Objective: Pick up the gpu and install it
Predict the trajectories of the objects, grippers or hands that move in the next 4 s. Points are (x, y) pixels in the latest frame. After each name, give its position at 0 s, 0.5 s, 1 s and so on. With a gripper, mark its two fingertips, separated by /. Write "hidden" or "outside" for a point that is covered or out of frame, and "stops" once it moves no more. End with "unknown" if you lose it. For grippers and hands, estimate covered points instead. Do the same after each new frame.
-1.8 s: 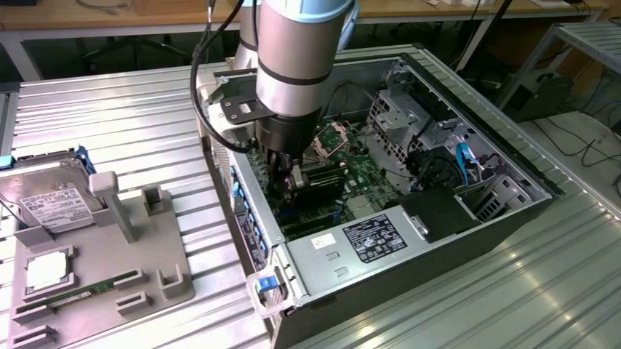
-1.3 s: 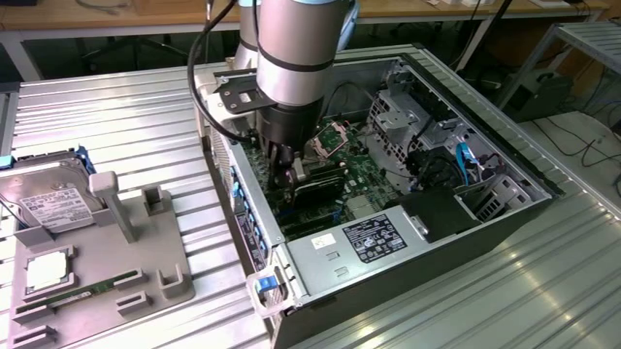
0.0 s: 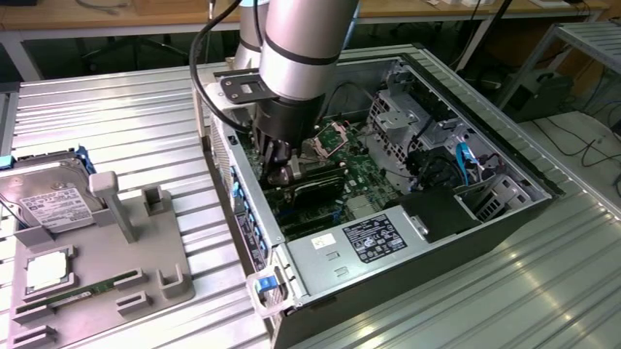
gripper: (268, 186)/(268, 186) (262, 187)/(262, 187) (261, 187)/(261, 187) (258, 188)/(259, 188) (258, 188)/(258, 188) (261, 187)/(261, 188) (264, 187)/(265, 187) (275, 184)/(275, 185) (284, 181)/(285, 181)

